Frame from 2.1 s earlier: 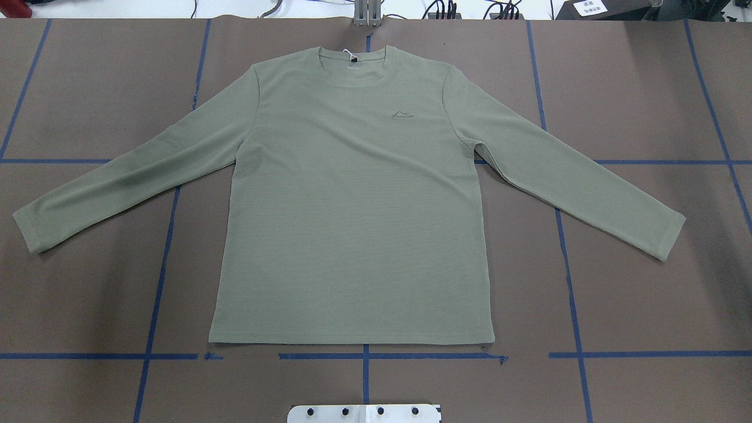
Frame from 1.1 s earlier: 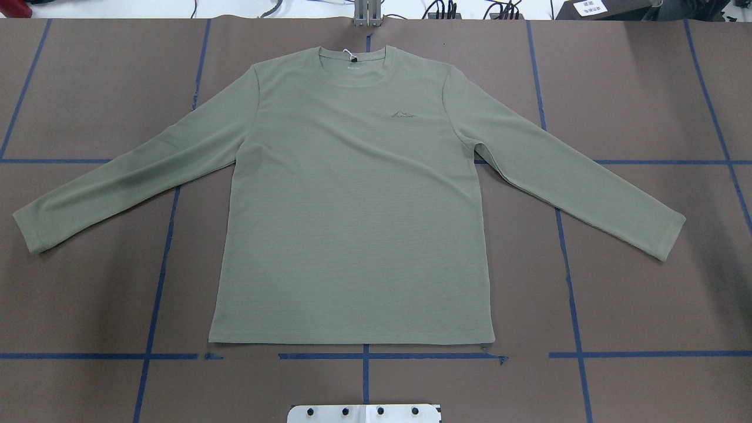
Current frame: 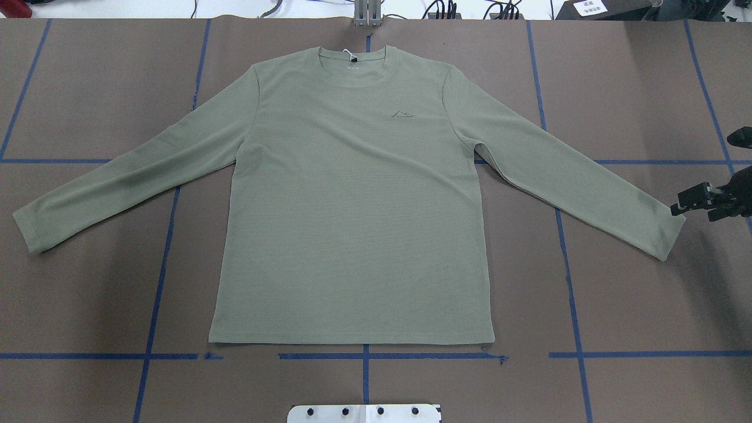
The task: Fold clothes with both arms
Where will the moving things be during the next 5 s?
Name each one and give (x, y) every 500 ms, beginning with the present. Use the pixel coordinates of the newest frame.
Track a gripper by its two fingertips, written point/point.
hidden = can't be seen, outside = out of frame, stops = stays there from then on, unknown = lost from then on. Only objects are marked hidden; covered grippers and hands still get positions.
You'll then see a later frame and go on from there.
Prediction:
green long-sleeve shirt: (354, 195) (354, 195) (354, 195) (354, 195) (350, 195) (345, 194) (337, 195) (329, 196) stops
robot's right gripper: (672, 212)/(707, 217) (666, 210)/(700, 216) (666, 213)/(691, 217) (668, 212)/(671, 213) (658, 209)/(658, 209) (570, 170)/(571, 171) (414, 129)/(415, 129) (297, 131)/(298, 132) (251, 151)/(252, 152) (235, 141)/(257, 154) (269, 118)/(309, 147)

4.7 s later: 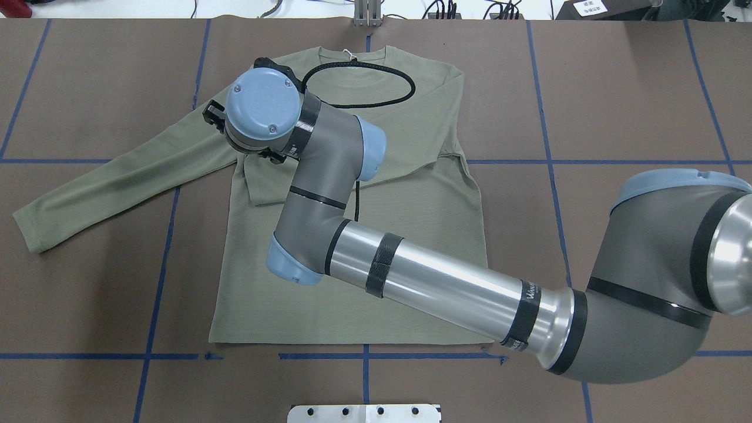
green long-sleeve shirt: (327, 197) (327, 197) (327, 197) (327, 197) (327, 197) (327, 197) (327, 197) (328, 197) (335, 197) (347, 197) (354, 201)
robot's left gripper: outside outside outside/(23, 210) outside/(29, 214) (3, 206)/(32, 211) (8, 210)/(34, 215) (21, 213)/(29, 214) (44, 213)/(45, 213) (114, 156)/(114, 156) (249, 92)/(250, 92) (431, 85)/(432, 85)
robot's right gripper: (230, 130)/(262, 150) (314, 117)/(352, 147) (410, 123)/(448, 150) (421, 125)/(459, 151) (421, 125)/(459, 152) (420, 126)/(458, 152) (418, 125)/(456, 151) (425, 119)/(463, 146) (482, 106)/(518, 133) (542, 85)/(579, 113) (584, 95)/(622, 120)

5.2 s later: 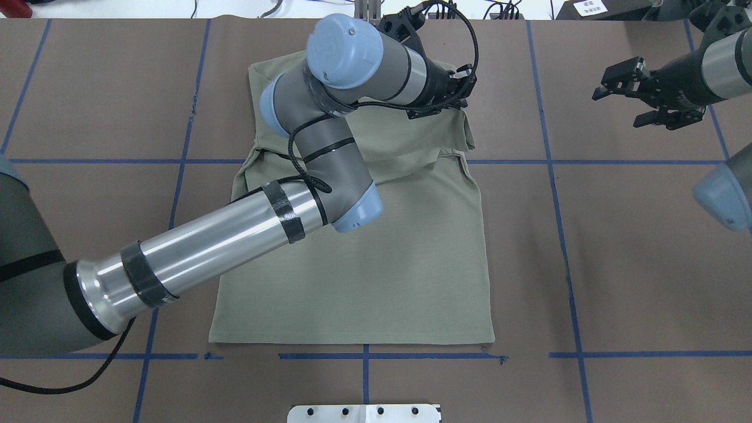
robot's left gripper: (464, 105)/(465, 104) (468, 117)/(490, 104) (414, 131)/(450, 109) (335, 137)/(368, 120) (321, 139)/(353, 123) (320, 140)/(353, 123) (321, 140)/(354, 123) (317, 142)/(350, 124) (280, 202)/(315, 183) (234, 285)/(272, 272) (204, 306)/(243, 292)
robot's right gripper: (596, 97)/(634, 121) (597, 100)/(634, 125) (514, 161)/(550, 187) (454, 253)/(488, 282) (453, 305)/(486, 334) (466, 312)/(496, 338) (473, 317)/(499, 339) (483, 332)/(485, 333) (485, 337)/(486, 338) stops

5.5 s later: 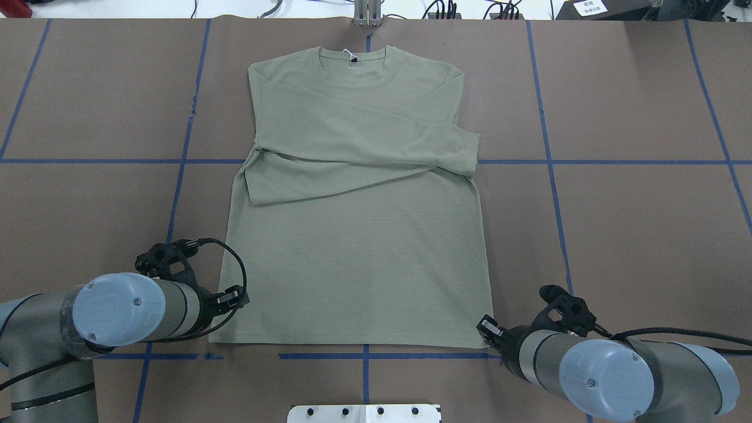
green long-sleeve shirt: (356, 202) (356, 202) (356, 202) (356, 202) (358, 206) (362, 219) (365, 231) (362, 208) (357, 162) (355, 152) (357, 147)
robot's left gripper: (204, 321)/(240, 306) (205, 334)/(240, 320) (203, 335)/(236, 323) (209, 334)/(233, 325) (226, 339)/(227, 339) (235, 378)/(236, 378) (238, 370)/(239, 369) (236, 239)/(238, 238) (234, 150)/(235, 149) (229, 110)/(231, 109) (239, 100)/(240, 100)
robot's right gripper: (489, 338)/(490, 339) (489, 338)/(490, 339) (490, 338)/(491, 339) (490, 337)/(492, 339) (489, 337)/(490, 338) (504, 344)/(505, 345) (514, 334)/(516, 336) (497, 226)/(499, 227) (477, 123)/(479, 124) (470, 90)/(471, 91) (470, 85)/(471, 86)

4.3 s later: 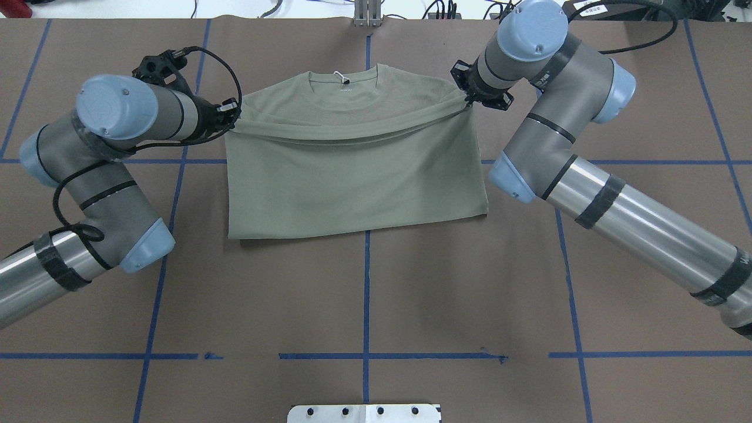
green long-sleeve shirt: (355, 154) (356, 149) (357, 145) (357, 145) (357, 145) (357, 145) (357, 145) (357, 145) (358, 145) (385, 185) (419, 251)
robot's left gripper: (230, 125)/(231, 124) (235, 102)/(236, 101) (239, 101)/(240, 100) (232, 97)/(238, 94) (233, 90)/(247, 84) (238, 92)/(252, 87) (239, 91)/(253, 85) (239, 91)/(253, 85) (239, 91)/(253, 85) (249, 106)/(265, 100) (248, 136)/(284, 121)
robot's right gripper: (470, 99)/(471, 100) (471, 86)/(473, 87) (469, 84)/(470, 85) (462, 76)/(473, 84) (471, 97)/(492, 113) (471, 144)/(492, 169) (470, 179)/(491, 204) (474, 188)/(489, 205) (482, 196)/(483, 197) (496, 260)/(497, 261) (500, 383)/(501, 384)

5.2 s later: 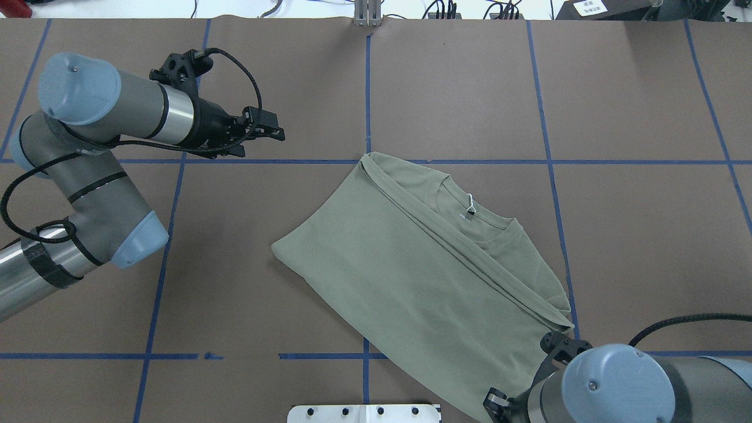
green long-sleeve shirt: (435, 286) (434, 288) (434, 288) (434, 288) (434, 288) (430, 285) (420, 275) (407, 262) (375, 220) (366, 195) (363, 190)
robot's left gripper: (247, 150)/(284, 136) (255, 181)/(292, 163) (256, 243)/(296, 224) (262, 263)/(299, 247) (276, 260)/(299, 250) (279, 259)/(297, 251) (282, 256)/(292, 252) (270, 181)/(271, 181) (292, 91)/(292, 91) (303, 70)/(303, 70) (302, 65)/(303, 65)
robot's right gripper: outside (492, 405)/outside (474, 257)/(517, 293) (471, 217)/(513, 249) (467, 209)/(508, 239) (466, 209)/(507, 239) (466, 209)/(506, 239) (466, 209)/(506, 239) (462, 204)/(501, 234) (450, 201)/(489, 231) (441, 200)/(479, 230)

